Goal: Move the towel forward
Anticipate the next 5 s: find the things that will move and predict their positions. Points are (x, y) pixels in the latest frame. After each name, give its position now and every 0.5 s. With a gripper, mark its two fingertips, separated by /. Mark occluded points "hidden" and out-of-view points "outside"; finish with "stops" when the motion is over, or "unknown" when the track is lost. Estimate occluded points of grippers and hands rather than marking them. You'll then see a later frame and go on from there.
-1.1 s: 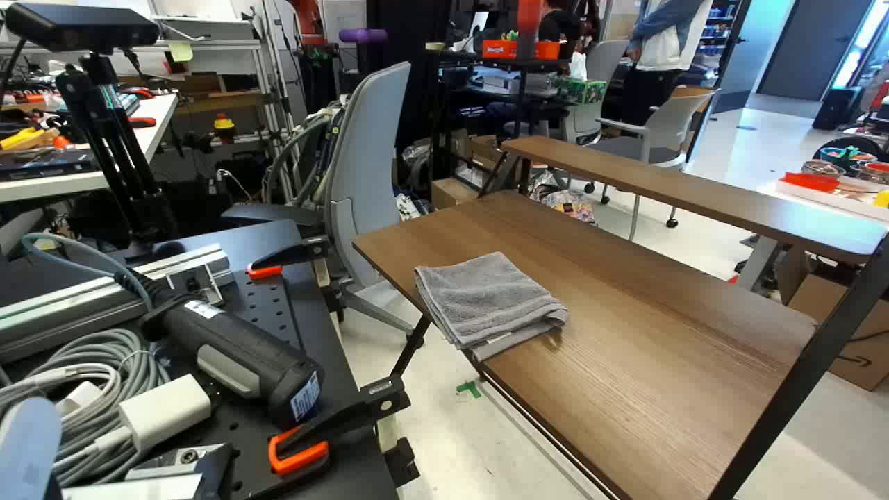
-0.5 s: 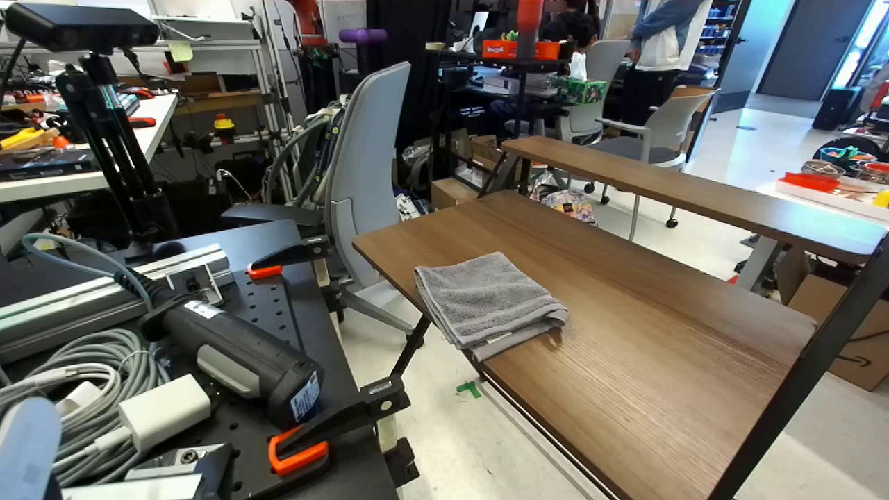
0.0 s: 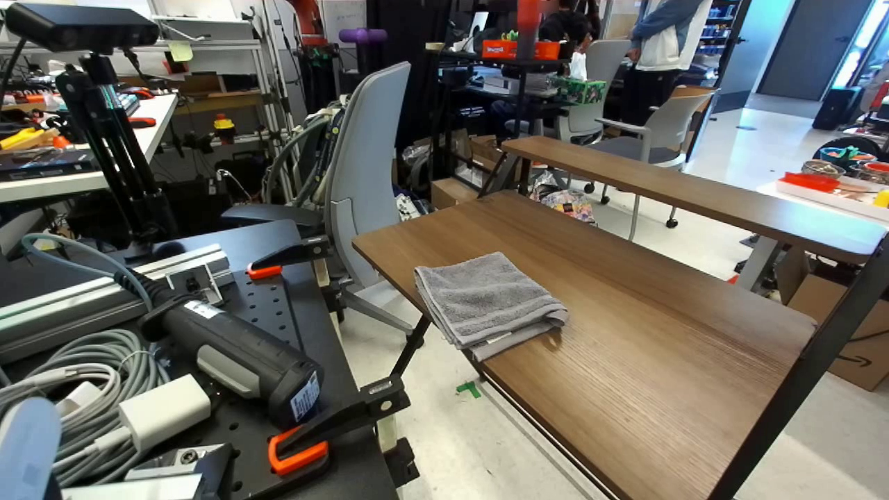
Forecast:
gray folded towel: (489, 301) (489, 301) (489, 301) (489, 301) (490, 301) (507, 302) (543, 303) (554, 303) (554, 303) (562, 313) (570, 324)
gripper: (504, 13)/(439, 10) (513, 181)/(467, 157) (494, 251)/(458, 221) (491, 299)/(460, 265) (504, 316)/(475, 282) (545, 319)/(516, 286) (584, 326)/(559, 291) (619, 315)/(600, 278) (601, 306)/(582, 271) (564, 313)/(544, 279) (599, 330)/(578, 294)

